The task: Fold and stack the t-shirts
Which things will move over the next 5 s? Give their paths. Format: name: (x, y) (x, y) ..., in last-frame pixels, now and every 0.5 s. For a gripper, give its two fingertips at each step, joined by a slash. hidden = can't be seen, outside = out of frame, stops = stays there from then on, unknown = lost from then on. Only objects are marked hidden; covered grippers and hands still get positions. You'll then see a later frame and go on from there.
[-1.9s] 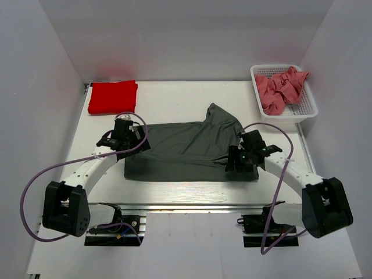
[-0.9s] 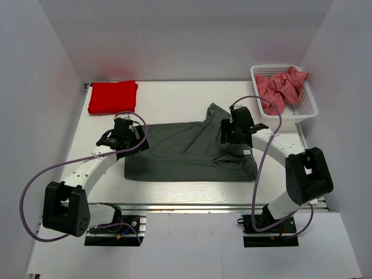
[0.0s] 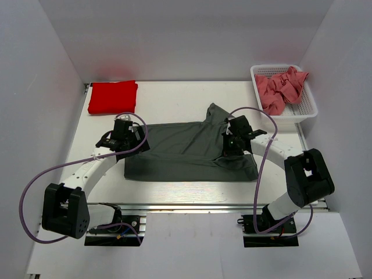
dark green t-shirt: (193, 149) (193, 149) (193, 149) (193, 149) (193, 149) (193, 149) (192, 151) (192, 156) stops
robot's left gripper: (130, 153)/(147, 147) (130, 153)/(147, 147) (129, 146)/(147, 140) (125, 128)/(140, 122) (131, 128)/(133, 127) (133, 128)/(133, 128) (131, 128)/(131, 128) (131, 142)/(131, 142) (123, 161)/(139, 153) (128, 147)/(143, 139) (136, 154)/(150, 146)
robot's right gripper: (223, 154)/(223, 154) (215, 142)/(220, 141) (210, 135)/(226, 132) (210, 107)/(225, 106) (207, 109)/(217, 109) (213, 112)/(213, 112) (226, 117)/(226, 117) (235, 137)/(235, 137) (232, 164)/(246, 167) (227, 143)/(239, 145) (230, 147)/(240, 150)

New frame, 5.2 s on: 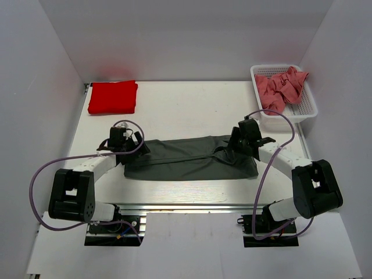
robot's left gripper: (135, 158)/(149, 151) (134, 159)/(148, 151) (133, 159)/(148, 152) (133, 160)/(148, 153) (133, 160)/(148, 153) (132, 161)/(147, 154) (132, 161)/(147, 154) (132, 162)/(147, 155) (130, 163)/(146, 156) (134, 146)/(149, 140) (138, 151)/(152, 145)
robot's right gripper: (228, 146)/(239, 150) (226, 144)/(231, 146) (229, 146)/(229, 146) (221, 146)/(230, 150) (219, 142)/(227, 148) (222, 142)/(225, 145) (228, 147)/(228, 147) (230, 166)/(235, 171) (237, 150)/(242, 153) (238, 151)/(241, 152) (231, 141)/(238, 143)

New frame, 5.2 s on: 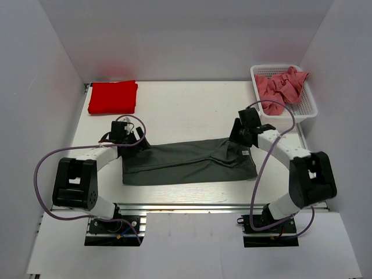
dark green t-shirt: (189, 162) (189, 162) (189, 163) (190, 163) (190, 164) (188, 158) (185, 144) (185, 144) (185, 144) (185, 142) (185, 138)
robot's left gripper: (135, 154)/(150, 147) (133, 156)/(148, 149) (130, 157)/(146, 150) (130, 159)/(146, 152) (128, 164)/(143, 156) (127, 170)/(142, 161) (142, 182)/(156, 173) (139, 162)/(153, 158) (130, 157)/(146, 152) (131, 162)/(147, 156) (132, 163)/(148, 157)
robot's right gripper: (231, 139)/(241, 143) (229, 155)/(235, 157) (236, 154)/(236, 154) (237, 165)/(246, 169) (224, 145)/(233, 149) (219, 144)/(227, 148) (203, 109)/(214, 112) (204, 104)/(218, 105) (179, 134)/(194, 133) (201, 125)/(217, 130) (204, 115)/(219, 118)

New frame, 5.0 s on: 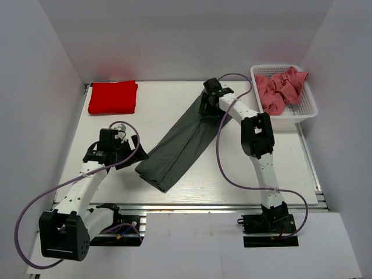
dark green t-shirt: (185, 138) (183, 133) (183, 133) (183, 133) (183, 134) (183, 139) (184, 134) (185, 125) (185, 122) stops
robot's left gripper: (132, 163)/(148, 157) (135, 162)/(150, 156) (135, 165)/(151, 158) (139, 172)/(152, 166) (150, 172)/(151, 172) (158, 184)/(158, 184) (163, 166)/(163, 166) (165, 136)/(165, 136) (168, 124)/(168, 124) (164, 116)/(173, 113) (148, 122)/(164, 117)
robot's right gripper: (204, 115)/(219, 118) (190, 106)/(204, 104) (190, 126)/(205, 123) (178, 185)/(192, 179) (177, 185)/(182, 184) (191, 187)/(191, 187) (195, 173)/(195, 173) (197, 139)/(197, 139) (201, 127)/(201, 127) (197, 118)/(205, 120) (189, 121)/(203, 121)

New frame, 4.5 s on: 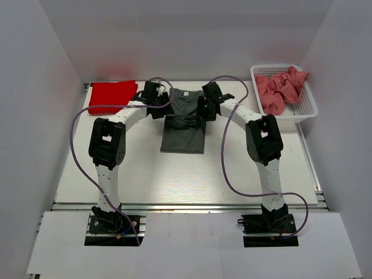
dark green t-shirt: (185, 121) (185, 121) (185, 121) (186, 121) (186, 122) (187, 123) (188, 124) (187, 129) (186, 140) stops
robot's left gripper: (164, 116)/(173, 113) (148, 122)/(164, 117) (152, 151)/(168, 148) (162, 153)/(166, 153) (165, 153)/(165, 153) (159, 152)/(165, 152) (165, 151)/(165, 151) (165, 154)/(165, 154) (165, 156)/(165, 156) (161, 134)/(161, 134) (161, 122)/(161, 122)
robot's right gripper: (197, 118)/(205, 120) (189, 121)/(203, 121) (196, 149)/(210, 151) (199, 148)/(202, 149) (201, 151)/(201, 151) (203, 154)/(203, 154) (203, 155)/(203, 155) (205, 155)/(205, 155) (211, 157)/(211, 157) (213, 132)/(213, 132) (212, 120)/(212, 120)

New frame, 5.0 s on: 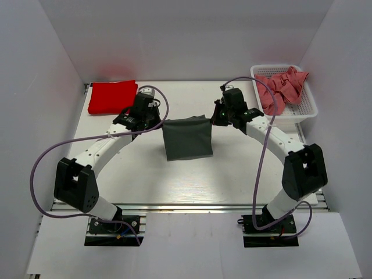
dark green t-shirt: (188, 138) (186, 134) (183, 132) (182, 132) (182, 132) (182, 132) (182, 129) (184, 126) stops
robot's left gripper: (161, 123)/(161, 123) (159, 120)/(159, 120) (155, 118)/(158, 117) (149, 115)/(165, 111) (152, 116)/(167, 112) (160, 122)/(162, 122) (163, 114)/(163, 114) (166, 112)/(166, 112) (157, 114)/(172, 111) (159, 126)/(173, 124) (172, 126)/(173, 126)
robot's right gripper: (212, 120)/(212, 120) (207, 112)/(207, 112) (202, 113)/(204, 113) (198, 110)/(211, 111) (188, 108)/(200, 108) (193, 113)/(193, 113) (197, 112)/(197, 112) (204, 108)/(204, 108) (198, 107)/(210, 107) (204, 117)/(217, 116) (210, 135)/(223, 134)

